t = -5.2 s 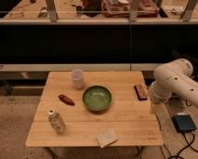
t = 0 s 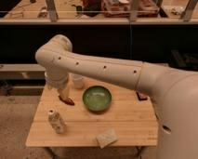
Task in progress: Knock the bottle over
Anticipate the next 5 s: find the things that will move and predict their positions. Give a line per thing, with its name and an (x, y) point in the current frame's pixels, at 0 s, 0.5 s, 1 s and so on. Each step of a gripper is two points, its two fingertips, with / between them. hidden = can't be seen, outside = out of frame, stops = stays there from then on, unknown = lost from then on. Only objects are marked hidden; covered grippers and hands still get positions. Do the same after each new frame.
robot's right gripper: (64, 97)/(51, 88) (50, 86)/(43, 82) (44, 90)/(41, 89) (36, 96)/(34, 96) (39, 101)/(37, 100) (45, 105)/(43, 105) (55, 108)/(53, 107) (66, 106)/(64, 105) (61, 101)/(59, 101) (44, 101)/(43, 100) (37, 109)/(35, 109)

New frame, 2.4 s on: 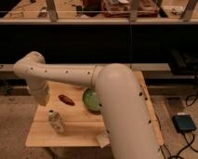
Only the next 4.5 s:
clear plastic bottle: (57, 122) (57, 122) (57, 122) (57, 122) (57, 122) (57, 122) (57, 122) (61, 124) (66, 126) (71, 128)
robot's right gripper: (44, 104)/(42, 104) (52, 108)/(50, 107) (64, 107)/(62, 107) (65, 102)/(61, 101) (47, 100)/(46, 100) (38, 106)/(37, 106) (38, 116)/(32, 116) (34, 117)/(29, 117) (47, 117)/(41, 117) (59, 120)/(54, 119)

